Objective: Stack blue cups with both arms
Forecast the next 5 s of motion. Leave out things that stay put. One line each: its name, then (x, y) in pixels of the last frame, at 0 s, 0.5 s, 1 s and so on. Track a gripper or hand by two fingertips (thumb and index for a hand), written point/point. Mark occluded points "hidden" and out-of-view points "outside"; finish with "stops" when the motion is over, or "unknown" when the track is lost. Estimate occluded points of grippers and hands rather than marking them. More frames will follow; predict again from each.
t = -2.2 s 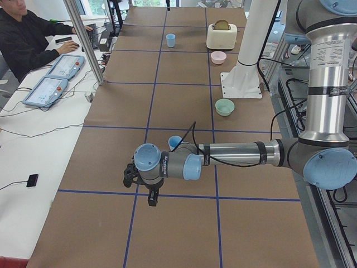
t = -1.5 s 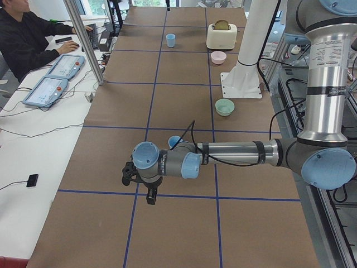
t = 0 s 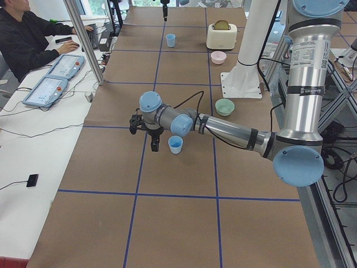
light blue cup: (175, 145) (175, 145) (175, 145) (175, 145) (175, 145) (175, 145) (175, 143) (176, 141) (171, 124) (167, 105) (163, 89)
robot's left gripper: (156, 150)/(158, 134) (171, 156)/(173, 140) (178, 157)/(179, 142) (177, 154)/(178, 141) (173, 154)/(174, 142) (174, 152)/(175, 143) (175, 151)/(176, 145) (176, 147)/(176, 146) (175, 138)/(175, 137) (163, 107)/(163, 107) (165, 90)/(165, 90)
robot's right gripper: (165, 21)/(164, 18) (167, 24)/(166, 21) (169, 28)/(167, 25) (169, 28)/(167, 25) (169, 29)/(167, 26) (169, 29)/(167, 26) (169, 29)/(167, 26) (169, 29)/(167, 26) (169, 29)/(167, 26) (170, 31)/(168, 28) (171, 34)/(169, 31)

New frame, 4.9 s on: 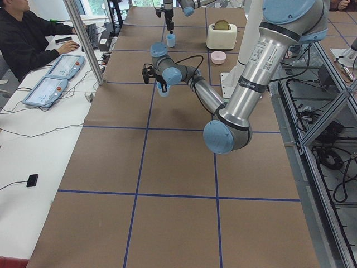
light blue cup: (163, 89) (165, 85) (167, 81) (168, 77) (170, 78) (172, 78) (173, 79) stops
light blue cup: (171, 40) (171, 40) (171, 40) (171, 40) (167, 40) (164, 39) (160, 38) (156, 39) (156, 41) hidden hidden
hand on the right: (84, 30)/(87, 27) (85, 30)/(88, 28) (86, 30)/(90, 28) (87, 30)/(91, 28) (87, 30)/(91, 28) (87, 30)/(91, 28) (87, 29)/(92, 27) (87, 28)/(93, 25) (88, 27)/(94, 24) (88, 27)/(94, 24) (86, 28)/(91, 25)
robot's left gripper: (164, 93)/(164, 92) (167, 85)/(167, 85) (169, 82)/(169, 82) (170, 80)/(170, 79) (171, 79)/(170, 79) (173, 79)/(173, 78) (174, 82)/(174, 82) (175, 82)/(175, 81) (173, 81)/(172, 74) (166, 88)/(167, 78) (158, 103)/(160, 93)
robot's right gripper: (171, 34)/(169, 30) (171, 35)/(169, 32) (171, 36)/(170, 34) (170, 37)/(170, 35) (170, 36)/(170, 36) (165, 35)/(165, 35) (158, 33)/(158, 33) (155, 34)/(155, 33) (156, 39)/(156, 38) (161, 50)/(161, 50) (168, 59)/(168, 59)

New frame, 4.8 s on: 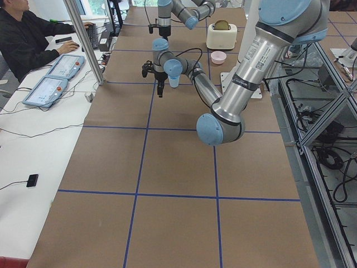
light blue cup: hidden hidden hidden (176, 70) (176, 70) (176, 70) (176, 73) (175, 76) stops
hand on the left: (73, 43)/(79, 45) (73, 43)/(79, 45) (73, 43)/(79, 45) (73, 43)/(79, 45) (73, 43)/(79, 45) (73, 43)/(79, 45) (70, 42)/(76, 44) (66, 40)/(72, 42) (57, 41)/(63, 43) (40, 45)/(45, 50) outside
hand on the right: (88, 27)/(94, 24) (83, 29)/(88, 26) (78, 31)/(83, 28) (74, 33)/(78, 31) (74, 34)/(78, 32) (74, 34)/(78, 32) (73, 33)/(77, 30) (71, 31)/(75, 28) (64, 32)/(67, 31) (46, 40)/(50, 43) outside
robot's left gripper: (161, 97)/(163, 87) (157, 106)/(160, 96) (157, 107)/(160, 97) (158, 108)/(160, 98) (158, 109)/(160, 98) (158, 109)/(160, 98) (156, 108)/(158, 98) (147, 113)/(152, 102) (135, 134)/(143, 122) (121, 166)/(130, 151) (121, 192)/(132, 174)
robot's right gripper: (165, 56)/(165, 55) (170, 61)/(170, 61) (174, 65)/(174, 65) (174, 66)/(174, 65) (174, 66)/(174, 66) (174, 66)/(174, 65) (173, 65)/(172, 60) (160, 51)/(159, 45) (150, 43)/(148, 37) (147, 30)/(147, 25) (154, 14)/(154, 10)

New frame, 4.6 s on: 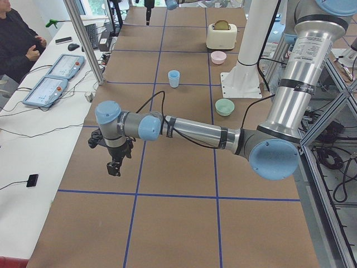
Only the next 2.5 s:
robot's left gripper: (119, 174)/(129, 158) (124, 197)/(134, 179) (145, 213)/(153, 192) (153, 216)/(159, 195) stops
robot's right gripper: (147, 25)/(148, 20) (156, 11)/(157, 6) (166, 3)/outside (174, 2)/outside stops

